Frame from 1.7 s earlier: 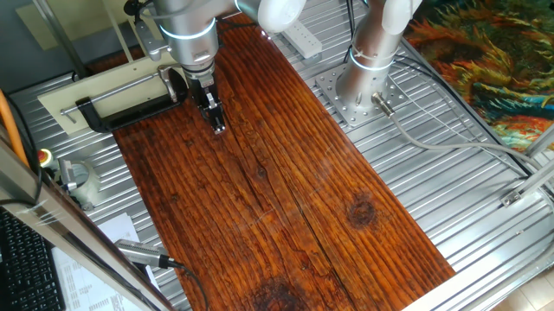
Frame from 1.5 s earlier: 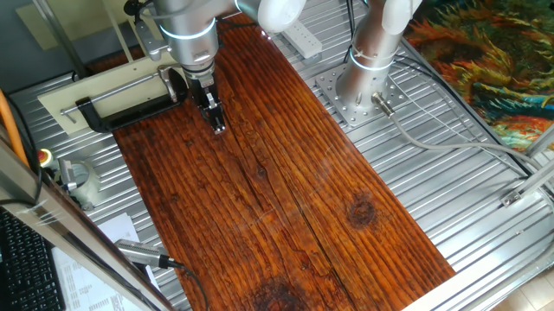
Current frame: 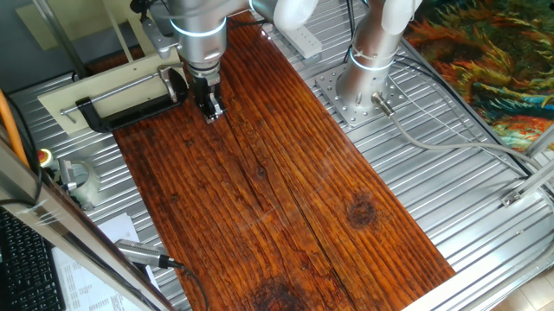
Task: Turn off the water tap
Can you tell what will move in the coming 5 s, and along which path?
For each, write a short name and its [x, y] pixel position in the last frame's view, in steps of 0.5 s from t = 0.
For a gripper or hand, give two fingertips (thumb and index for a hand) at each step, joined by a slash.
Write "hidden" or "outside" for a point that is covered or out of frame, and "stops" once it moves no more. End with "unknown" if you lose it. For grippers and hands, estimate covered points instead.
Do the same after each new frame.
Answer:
gripper: [210, 121]/[209, 120] [208, 117]/[208, 117] [206, 118]/[206, 118] [205, 117]/[205, 117] [202, 113]/[202, 113] stops

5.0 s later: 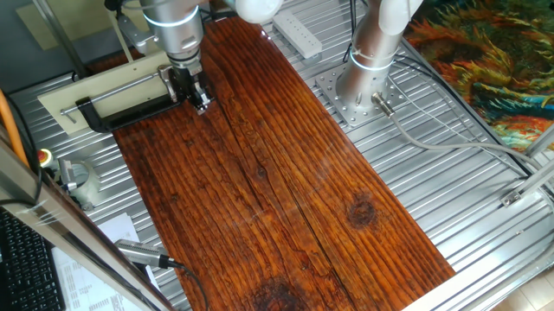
gripper: [200, 111]/[200, 111] [200, 111]/[200, 111] [196, 98]/[196, 98] [182, 79]/[182, 79] [180, 76]/[180, 76] [180, 77]/[180, 77] [181, 72]/[181, 72] [184, 59]/[184, 59] [187, 53]/[187, 53] [183, 54]/[183, 54] [182, 55]/[182, 55]

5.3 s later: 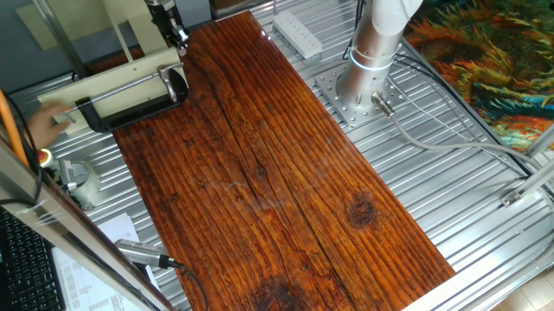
silver tap lever: [171, 67] [171, 67] [171, 67] [171, 67] [171, 67] [171, 68] [170, 69] [169, 71] [166, 74] stops
human hand with wristwatch: [69, 124]/[70, 106] [90, 112]/[80, 78] [88, 110]/[86, 89] [90, 109]/[86, 97] stops
gripper: [183, 55]/[183, 55] [184, 54]/[184, 54] [185, 54]/[185, 54] [183, 56]/[183, 56] [183, 60]/[183, 60] [182, 65]/[182, 65] [180, 67]/[180, 67] [177, 72]/[177, 72] [175, 75]/[175, 75] [172, 77]/[172, 77] [170, 78]/[170, 78]

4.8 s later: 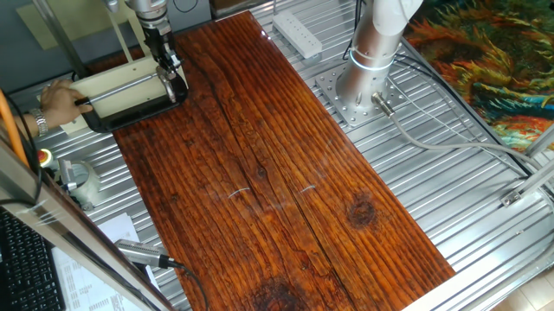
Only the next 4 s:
gripper: [171, 78]/[171, 78] [171, 78]/[171, 78] [171, 78]/[171, 78] [169, 79]/[169, 79] [170, 78]/[170, 78] [175, 74]/[175, 74] [172, 72]/[172, 72] [170, 66]/[170, 66] [171, 65]/[171, 65]

